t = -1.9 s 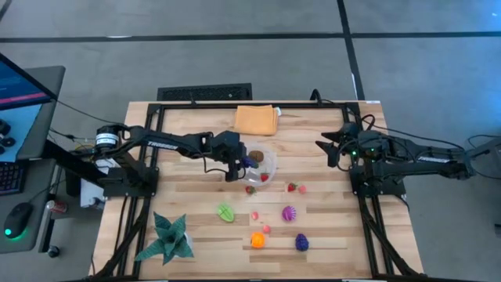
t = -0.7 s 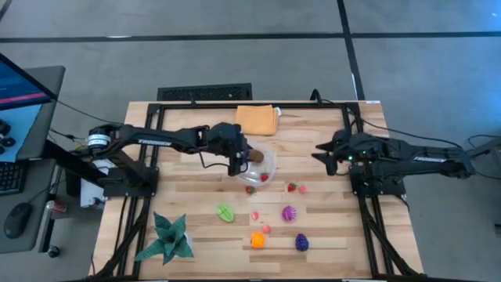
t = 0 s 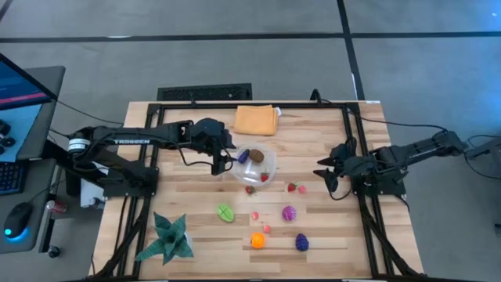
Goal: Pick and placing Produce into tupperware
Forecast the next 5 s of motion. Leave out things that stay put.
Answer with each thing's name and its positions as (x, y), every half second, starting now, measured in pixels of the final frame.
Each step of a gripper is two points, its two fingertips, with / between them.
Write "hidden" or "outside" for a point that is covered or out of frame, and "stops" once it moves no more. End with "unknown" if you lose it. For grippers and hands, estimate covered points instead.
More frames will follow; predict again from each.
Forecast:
robot's right gripper: (313, 171)/(318, 162) (314, 182)/(318, 172) (309, 191)/(313, 180) (305, 194)/(310, 183) (302, 194)/(307, 184) (302, 193)/(307, 183) (302, 193)/(306, 183) (300, 191)/(305, 181) (300, 193)/(304, 182) stops

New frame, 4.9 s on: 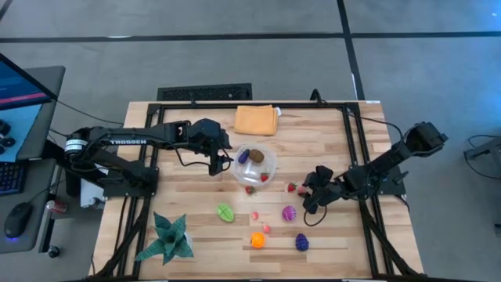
small pink toy fruit: (302, 190) (301, 190) (300, 185) (298, 179) (296, 173) (291, 161) (280, 162) (268, 163) (262, 164) stops
robot's right gripper: (298, 194)/(302, 185) (298, 193)/(301, 188) (298, 193)/(300, 187) (299, 189)/(301, 184) (292, 176)/(294, 170) (288, 164)/(290, 158) (275, 164)/(277, 158) (262, 166)/(263, 160) (260, 164)/(262, 158) (260, 166)/(263, 157) (274, 168)/(276, 158)

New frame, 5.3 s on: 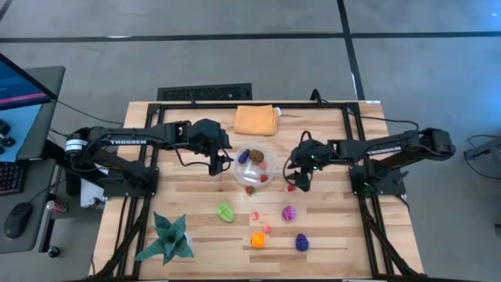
robot's right gripper: (286, 178)/(288, 168) (291, 181)/(293, 171) (289, 189)/(291, 178) (291, 190)/(291, 179) (291, 191)/(291, 180) stops

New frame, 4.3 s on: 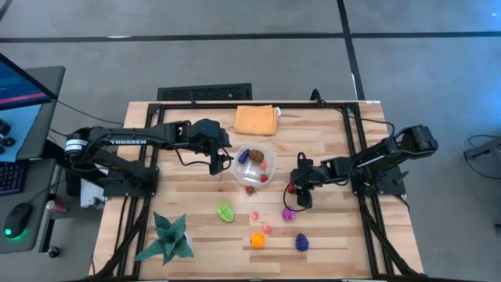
red toy strawberry: (291, 189) (290, 181) (290, 173) (289, 164) (279, 162) (269, 160) (260, 161) (258, 172) (254, 175) stops
robot's left gripper: (232, 147)/(233, 158) (232, 147)/(233, 158) (232, 147)/(233, 158) (232, 147)/(233, 158) (232, 147)/(233, 158) (232, 146)/(234, 157) (232, 146)/(234, 157) (232, 146)/(234, 157) (233, 151)/(233, 162) (230, 168)/(231, 178) (227, 184)/(224, 196)
robot's right gripper: (290, 193)/(290, 185) (290, 193)/(290, 185) (286, 184)/(288, 176) (286, 168)/(287, 160) (279, 161)/(280, 153) (266, 159)/(269, 151) (258, 162)/(261, 155) (263, 160)/(266, 152) (267, 159)/(269, 150) (289, 148)/(292, 140) (301, 146)/(303, 138)

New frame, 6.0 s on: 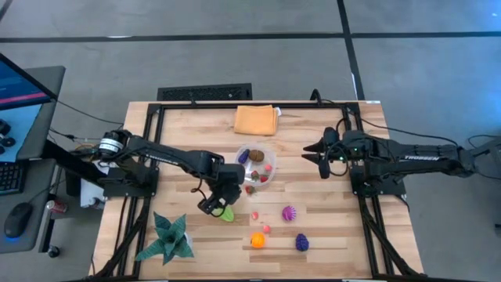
green toy cabbage: (225, 212) (225, 212) (225, 212) (225, 212) (224, 212) (224, 212) (227, 209) (237, 194) (249, 173) (257, 161) (259, 163)
robot's left gripper: (232, 200)/(224, 209) (233, 204)/(225, 212) (230, 207)/(223, 215) (230, 207)/(223, 215) (229, 207)/(222, 215) (229, 208)/(222, 215) (228, 206)/(224, 211) (241, 195)/(237, 200) (258, 170)/(255, 176) (261, 153)/(258, 159) (262, 159)/(260, 165)

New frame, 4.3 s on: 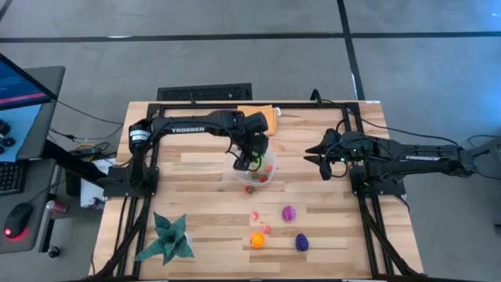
robot's left gripper: (259, 155)/(256, 161) (262, 159)/(260, 165) (263, 157)/(261, 163) (263, 157)/(261, 164) (261, 159)/(259, 165) (261, 160)/(259, 166) (261, 157)/(258, 165) (258, 142)/(256, 152) (242, 141)/(240, 152) (225, 143)/(224, 155) (213, 140)/(214, 151)
robot's right gripper: (304, 157)/(306, 151) (304, 157)/(306, 150) (304, 157)/(305, 150) (304, 157)/(305, 150) (304, 157)/(305, 150) (304, 157)/(306, 150) (304, 157)/(306, 150) (304, 157)/(306, 150) (304, 162)/(305, 156) (304, 180)/(304, 174) (302, 201)/(302, 194)

